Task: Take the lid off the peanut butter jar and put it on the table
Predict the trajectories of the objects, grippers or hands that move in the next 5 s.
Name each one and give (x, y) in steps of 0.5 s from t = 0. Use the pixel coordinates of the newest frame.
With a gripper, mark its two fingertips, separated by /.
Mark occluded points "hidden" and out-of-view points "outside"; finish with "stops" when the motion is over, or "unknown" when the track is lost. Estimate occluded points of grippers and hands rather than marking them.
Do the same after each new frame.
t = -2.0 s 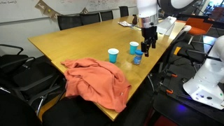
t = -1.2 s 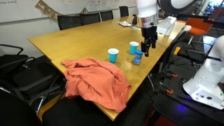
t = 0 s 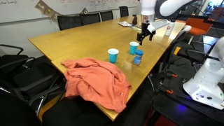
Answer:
gripper: (149, 40)/(141, 44) (152, 42)/(143, 44) (151, 41)/(142, 43) (147, 42)/(139, 44) (146, 46)/(138, 48) (145, 48)/(138, 50) (144, 49)/(138, 51) (144, 50)/(137, 52) (143, 50)/(136, 53) stops

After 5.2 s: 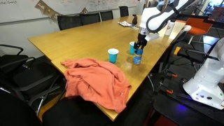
blue jar lid: (139, 51) (140, 49) (143, 44) (153, 40) (160, 41) (160, 42) (156, 42) (150, 44) (148, 47) (148, 48) (147, 49)
gripper: (141, 50)/(136, 52) (140, 48)/(135, 50) (146, 43)/(139, 44) (157, 39)/(150, 39) (165, 41)/(157, 40) (163, 43)/(156, 42) (160, 42)/(153, 41) (153, 45)/(147, 44) (151, 48)/(145, 47) (151, 46)/(144, 45) (155, 39)/(147, 39)

